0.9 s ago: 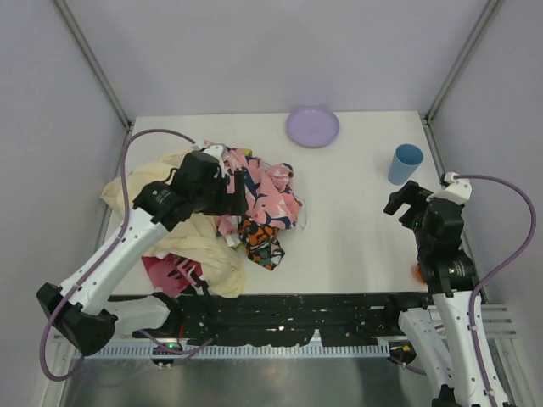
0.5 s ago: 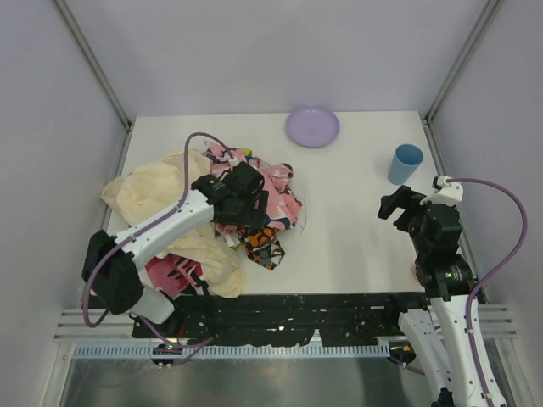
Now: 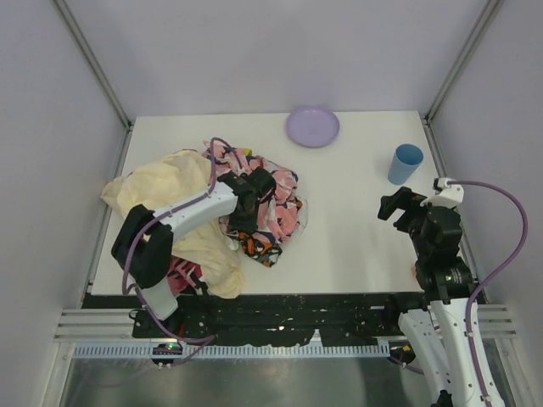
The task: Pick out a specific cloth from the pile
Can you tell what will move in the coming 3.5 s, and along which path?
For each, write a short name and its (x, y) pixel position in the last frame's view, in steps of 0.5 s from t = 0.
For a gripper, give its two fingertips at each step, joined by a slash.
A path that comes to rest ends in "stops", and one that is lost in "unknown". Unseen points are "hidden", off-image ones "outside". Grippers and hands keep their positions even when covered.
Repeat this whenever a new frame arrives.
yellow-green cloth: (241, 200) (241, 200) (241, 200) (241, 200) (265, 200) (307, 172) (335, 194) (350, 246)
pink and navy patterned cloth: (260, 192) (248, 159) (208, 168) (199, 171) (202, 175) (203, 175) (214, 178) (229, 182)
orange and black patterned cloth: (260, 242) (223, 202) (199, 216) (194, 221) (200, 228) (205, 230) (211, 227) (217, 224)
cream cloth: (176, 217) (178, 227) (178, 239) (178, 241) (185, 243) (188, 244) (191, 246) (193, 248)
left gripper: (237, 229)/(252, 229) (216, 188)/(223, 182) (183, 208)/(191, 202) (178, 217)/(186, 211) (184, 225)/(193, 222) (186, 228)/(195, 225) (190, 225)/(192, 208) (192, 220)/(184, 183)
right gripper: (380, 217)/(396, 227) (371, 218)/(389, 226) (281, 208)/(293, 216) (238, 218)/(245, 222) (243, 180)/(248, 184) (308, 104)/(312, 109) (340, 129)/(344, 138) (336, 225)/(341, 237)

